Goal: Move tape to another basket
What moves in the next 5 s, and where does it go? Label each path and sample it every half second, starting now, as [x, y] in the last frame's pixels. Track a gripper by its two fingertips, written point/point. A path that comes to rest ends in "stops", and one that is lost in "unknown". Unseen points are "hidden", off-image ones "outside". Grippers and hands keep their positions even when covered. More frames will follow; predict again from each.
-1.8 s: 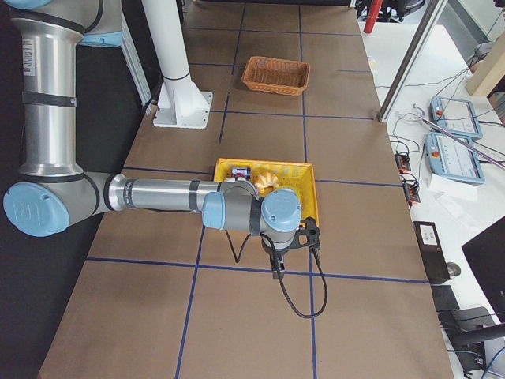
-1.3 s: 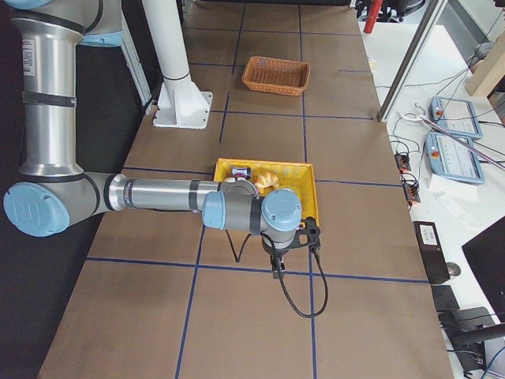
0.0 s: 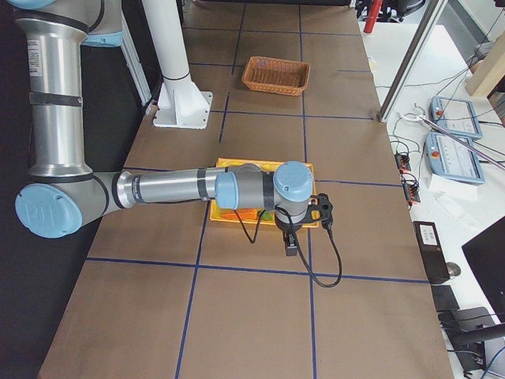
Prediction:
yellow tape roll: hidden hidden [286, 200] [286, 200] [286, 200] [286, 200] [286, 200] [286, 199] [286, 199] [293, 187] [302, 172]
robot's right gripper: [286, 222]/[290, 250] [300, 197]/[305, 223] [298, 187]/[301, 210] [292, 184]/[294, 204] [287, 191]/[289, 210] [284, 198]/[286, 216] [283, 200]/[285, 219] [283, 203]/[285, 219] [283, 210]/[284, 214] [290, 201]/[291, 205] [300, 179]/[301, 183]

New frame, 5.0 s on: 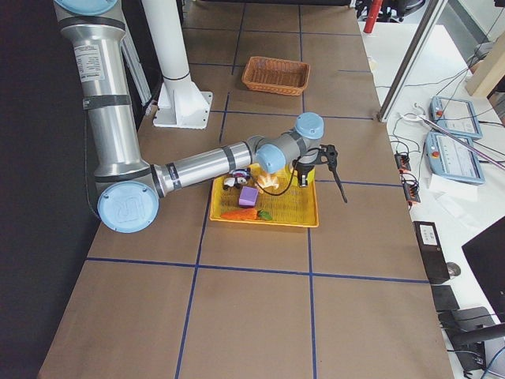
yellow tape roll: [302, 173] [299, 153] [296, 134] [288, 118] [279, 103] [269, 88] [262, 75] [254, 64] [246, 60] [238, 56] [233, 53]
robot's left gripper: outside outside outside [281, 16]/[284, 16] [274, 27]/[278, 23] [270, 30]/[276, 22] [264, 33]/[270, 19] [256, 35]/[262, 18] [249, 39]/[256, 21] [240, 45]/[248, 26] [237, 47]/[246, 28]
robot's right gripper: [300, 181]/[300, 185] [304, 151]/[304, 155] [296, 135]/[295, 139] [286, 126]/[285, 131] [277, 114]/[276, 118] [268, 98]/[266, 103] [261, 84]/[259, 89] [253, 73]/[252, 77] [244, 68]/[243, 72] [236, 64]/[235, 69] [232, 63]/[231, 67]

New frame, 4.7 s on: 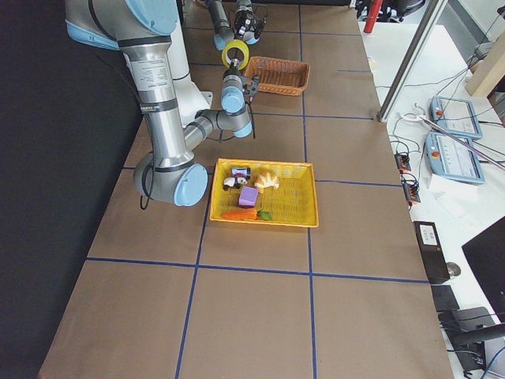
yellow tape roll: [235, 54] [232, 52] [229, 51] [229, 51] [229, 51] [230, 52] [231, 52] [232, 52] [233, 51] [238, 50] [244, 48]
robot's left gripper: [238, 46]/[247, 28] [237, 47]/[246, 29] [236, 49]/[244, 31] [235, 49]/[244, 31] [235, 50]/[244, 32] [233, 50]/[242, 33] [234, 49]/[241, 35] stops
robot's right gripper: [234, 63]/[233, 68] [231, 62]/[230, 67] [228, 59]/[226, 63] [227, 59]/[226, 63] [228, 59]/[227, 63] [229, 60]/[228, 64] [230, 60]/[229, 64] [231, 59]/[230, 63] [233, 54]/[229, 68] stops

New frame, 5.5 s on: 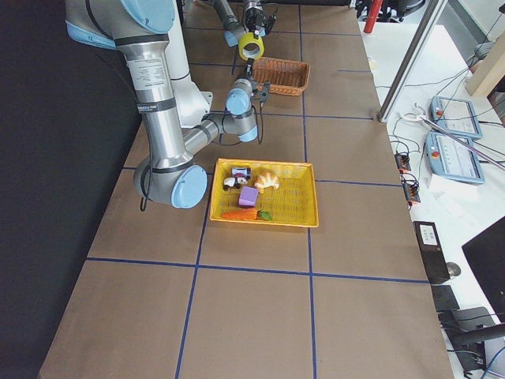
yellow tape roll: [251, 47] [262, 48] [271, 52] [275, 60] [278, 68] [280, 72] stops
robot's left gripper: [255, 42]/[257, 39] [269, 47]/[270, 45] [273, 55]/[274, 54] [275, 64]/[275, 64] [277, 76]/[276, 78] [281, 76]/[279, 79] [283, 60]/[279, 69] [292, 39]/[286, 48] [298, 16]/[293, 23] outside/[292, 4] outside
robot's right gripper: [252, 63]/[247, 83] [281, 83]/[277, 104] [299, 108]/[298, 129] [303, 138]/[306, 158] [297, 173]/[303, 193] [295, 199]/[304, 220] [286, 214]/[296, 237] [273, 238]/[280, 265] [272, 242]/[277, 270] [271, 242]/[272, 271] [273, 236]/[271, 264]

